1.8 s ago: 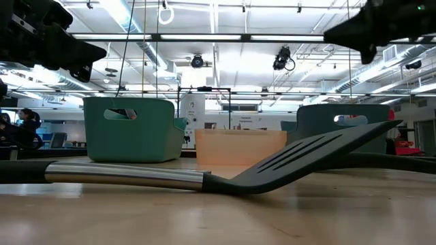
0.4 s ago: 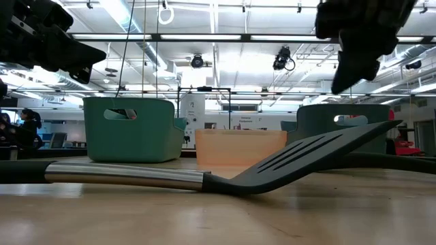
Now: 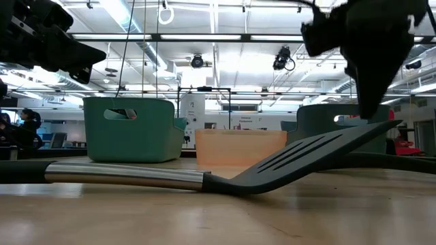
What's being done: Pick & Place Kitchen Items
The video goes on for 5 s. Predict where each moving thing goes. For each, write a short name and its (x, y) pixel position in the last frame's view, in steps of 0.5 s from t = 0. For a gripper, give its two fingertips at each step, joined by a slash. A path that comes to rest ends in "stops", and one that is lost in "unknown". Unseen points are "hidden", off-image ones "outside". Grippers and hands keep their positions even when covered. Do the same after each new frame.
black ladle: (388, 162) (388, 162) (388, 162) (381, 148) (376, 118) (381, 45) (381, 68) (387, 65) (358, 29) (341, 49) (331, 80)
robot's right gripper: (366, 118)/(366, 121) (376, 144)/(375, 142) (379, 169)/(379, 165) (378, 176)/(378, 174) (321, 116)/(321, 118) (307, 2)/(305, 9) outside/(329, 4) (354, 2)/(351, 8) outside (302, 17)/(305, 19) (291, 76)/(294, 76)

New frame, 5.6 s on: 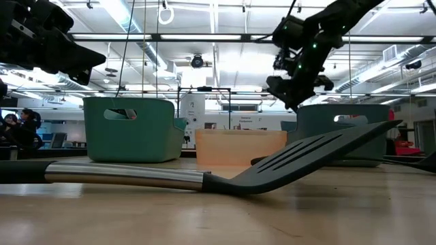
black ladle: (319, 117) (312, 128) (311, 129) (310, 132) (316, 132) (322, 135) stops
robot's right gripper: (286, 110)/(289, 110) (292, 123)/(295, 122) (291, 124)/(298, 124) (289, 128)/(296, 129) (299, 122)/(303, 123) (303, 125)/(309, 125) (303, 117)/(312, 118) (286, 34)/(288, 38) outside (343, 30)/(343, 30) (341, 36)/(341, 37)

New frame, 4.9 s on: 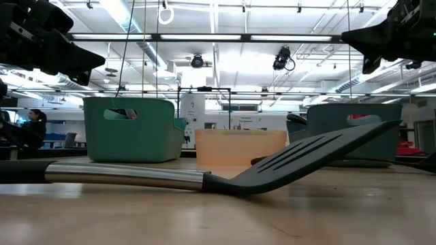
slotted spatula with steel handle: (191, 171) (191, 171) (191, 171) (191, 171) (191, 171) (191, 171) (191, 171) (191, 171) (191, 171) (193, 173) (184, 150)
robot's left gripper: (103, 62)/(102, 62) (108, 53)/(108, 53) (113, 58)/(112, 58) (105, 53)/(104, 52) (109, 48)/(108, 48) (112, 45)/(109, 43) (66, 118)/(24, 107) (19, 173)/outside (53, 184)/outside (40, 196)/(5, 209) (40, 145)/(15, 147)
robot's right gripper: (341, 36)/(341, 37) (339, 41)/(339, 42) (336, 38)/(336, 39) (314, 16)/(314, 17) (344, 5)/(343, 6) (342, 47)/(341, 48) (338, 58)/(338, 59) (337, 60)/(337, 61) stops

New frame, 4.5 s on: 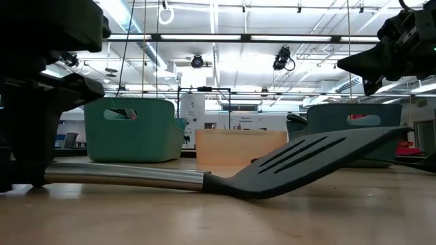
slotted spatula with steel handle: (193, 173) (184, 150) (132, 12) (136, 12) (135, 45) (129, 74) (134, 95) (133, 111) (133, 118) (135, 121) (135, 124)
robot's left gripper: (40, 196)/(5, 209) (40, 145)/(15, 147) (100, 9)/(90, 6) (120, 16)/(118, 19) (108, 35)/(105, 39) (101, 51)/(96, 54) (114, 66)/(108, 68) (116, 86)/(109, 87) (120, 87)/(113, 88) (136, 90)/(129, 91) (134, 88)/(123, 91)

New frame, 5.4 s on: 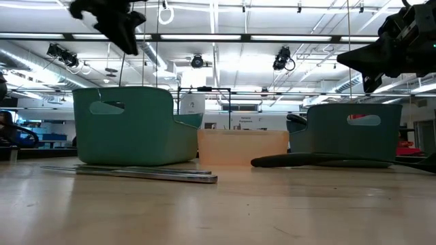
slotted spatula with steel handle: (135, 124) (135, 124) (139, 125) (143, 126) stops
green plastic bin: (136, 127) (136, 127) (142, 129) (146, 130) stops
robot's left gripper: (134, 52)/(129, 53) (119, 72)/(95, 64) (140, 112)/(125, 109) (143, 113)/(142, 113) (147, 114)/(146, 113) (132, 96)/(120, 88) (129, 18)/(127, 16) outside (99, 47)/(98, 45) (93, 43)/(93, 43) (92, 41)/(91, 40)
robot's right gripper: (337, 58)/(337, 59) (337, 59)/(337, 59) (337, 63)/(337, 63) (337, 63)/(337, 64) (337, 63)/(337, 64) (337, 63)/(337, 64) (337, 53)/(337, 53) (298, 11)/(298, 12) (196, 41)/(197, 46) (128, 108)/(139, 115) (135, 126)/(145, 130)

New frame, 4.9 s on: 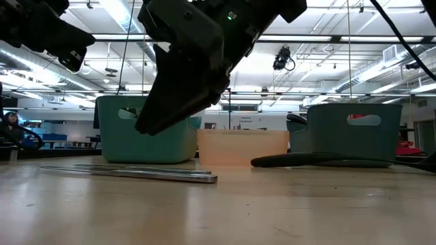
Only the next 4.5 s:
silver table knife: (131, 174) (131, 174) (131, 174) (125, 174) (135, 175) (145, 178) (155, 179) (157, 180) (157, 180) (169, 180)
robot's left gripper: (93, 41)/(91, 40) (92, 41)/(91, 40) (92, 41)/(91, 40) (92, 41)/(91, 40) (95, 38)/(95, 37) (125, 13)/(125, 13) (121, 49)/(120, 48) (87, 127)/(86, 127) (65, 159)/(64, 159) (56, 176)/(56, 176)
robot's right gripper: (138, 124)/(147, 127) (135, 148)/(145, 149) (155, 174)/(163, 172) (184, 192)/(186, 189) (214, 216)/(214, 213) (231, 228)/(230, 223) (247, 234)/(245, 227) (244, 230)/(242, 223) (241, 229)/(240, 222) (235, 213)/(234, 207)

